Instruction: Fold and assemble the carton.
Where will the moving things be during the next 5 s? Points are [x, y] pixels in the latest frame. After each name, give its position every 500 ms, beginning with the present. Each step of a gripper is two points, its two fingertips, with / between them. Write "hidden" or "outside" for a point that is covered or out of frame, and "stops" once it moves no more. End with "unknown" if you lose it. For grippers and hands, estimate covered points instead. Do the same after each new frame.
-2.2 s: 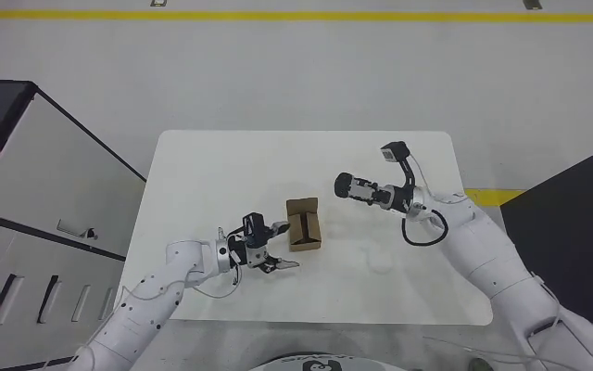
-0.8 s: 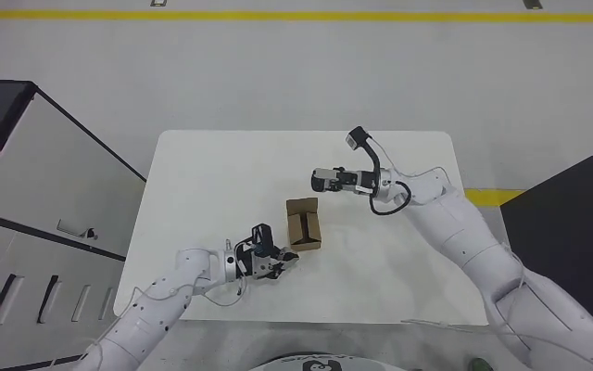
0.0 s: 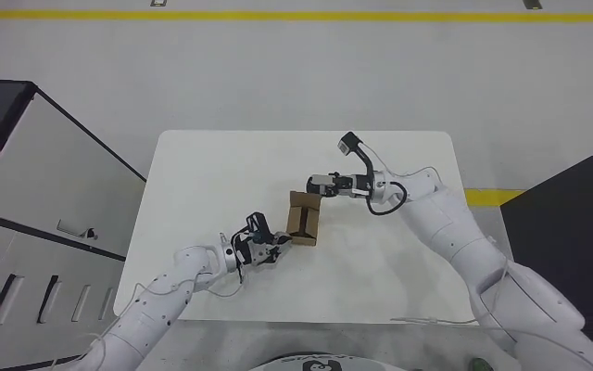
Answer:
robot's left gripper: [292, 239]/[292, 240] [288, 228]/[288, 228] [289, 230]/[289, 231] [290, 227]/[291, 227] [291, 220]/[291, 220] stops
robot's right gripper: [311, 179]/[308, 189] [317, 182]/[313, 192] [324, 171]/[319, 181] [317, 180]/[316, 190] [319, 187]/[317, 197] [324, 187]/[320, 196] [324, 188]/[323, 197] [321, 193]/[321, 203] [325, 189]/[325, 198] [326, 188]/[326, 197] [324, 189]/[333, 197]

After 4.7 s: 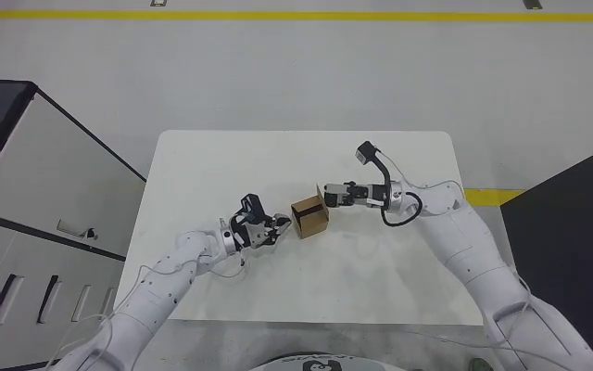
robot's right gripper: [325, 188]/[326, 197] [325, 189]/[334, 196] [323, 184]/[339, 190] [324, 183]/[341, 189] [323, 184]/[339, 192] [331, 183]/[350, 187] [321, 192]/[333, 191] [316, 197]/[328, 193] [314, 202]/[326, 198] [317, 204]/[322, 202] [317, 206]/[321, 204]

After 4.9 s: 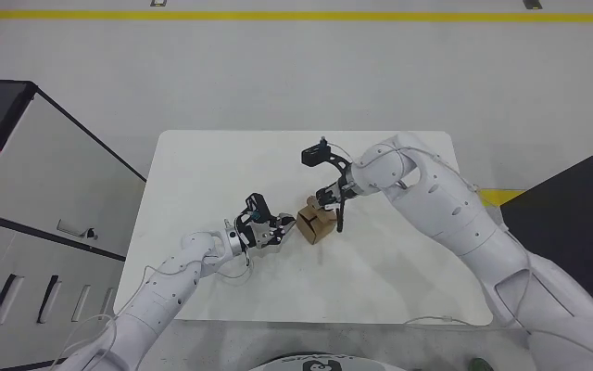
brown cardboard carton: [316, 221] [319, 219] [320, 218] [320, 216] [322, 215] [323, 212] stops
robot's right gripper: [316, 206]/[321, 204] [317, 207]/[321, 205] [316, 207]/[317, 206] [314, 208]/[315, 207] [314, 209]/[315, 208] [315, 210]/[316, 209] [314, 211]/[317, 208] [307, 212]/[319, 203] [312, 188]/[313, 188] [315, 198]/[315, 198] [314, 207]/[314, 207]

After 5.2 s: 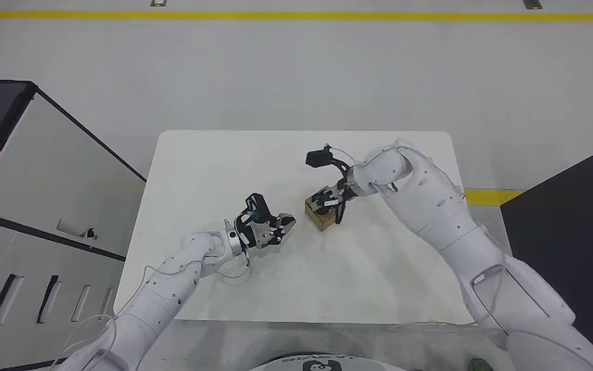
robot's left gripper: [296, 220]/[296, 221] [296, 220]/[296, 221] [296, 220]/[296, 221] [296, 220]/[296, 221] [296, 220]/[296, 221] [296, 220]/[296, 221] [296, 220]/[296, 221] [296, 220]/[296, 221] [296, 220]/[296, 221] [296, 220]/[296, 221] [298, 211]/[314, 247]
robot's right gripper: [313, 209]/[314, 209] [314, 212]/[314, 212] [313, 211]/[313, 211] [307, 199]/[307, 199] [308, 202]/[308, 202] [309, 203]/[309, 203] [313, 191]/[313, 191] [316, 195]/[326, 194] [346, 204]/[344, 205] [404, 203]/[381, 208] [403, 203]/[381, 208]

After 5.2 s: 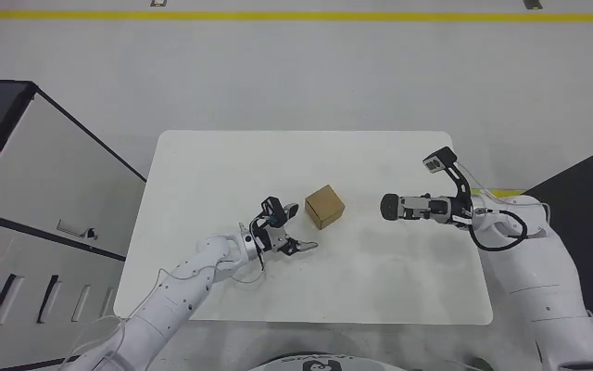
brown cardboard carton: [324, 207] [324, 207] [324, 207] [324, 207] [324, 207] [324, 207] [325, 205] [325, 204] [322, 204] [317, 204] [312, 210]
robot's left gripper: [295, 205]/[317, 248] [294, 196]/[321, 236] [298, 195]/[325, 234] [298, 193]/[326, 231] [298, 192]/[327, 229] [302, 192]/[331, 229] [303, 193]/[332, 229] [308, 194]/[332, 224] [312, 194]/[329, 220] [303, 194]/[321, 224] [297, 189]/[312, 224]

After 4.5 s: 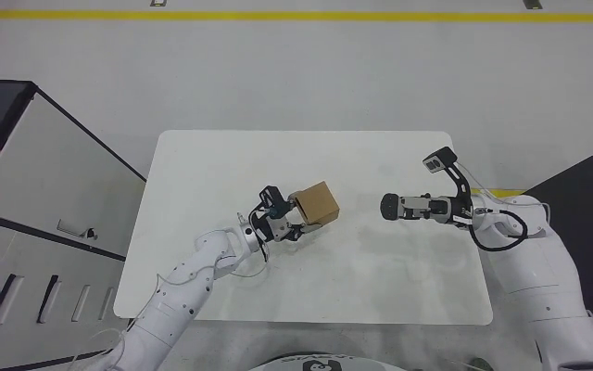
brown cardboard carton: [317, 204] [312, 210] [307, 215] [298, 199] [287, 194] [287, 194] [280, 179] [273, 168] [274, 176] [279, 196] [284, 216]
robot's left gripper: [303, 194]/[321, 224] [297, 189]/[312, 224] [294, 196]/[305, 241] [294, 180]/[301, 234] [279, 167]/[282, 225] [279, 167]/[282, 225] [279, 167]/[282, 225] [263, 136]/[267, 201] [266, 145]/[260, 214] [278, 160]/[267, 225] [292, 183]/[262, 252]

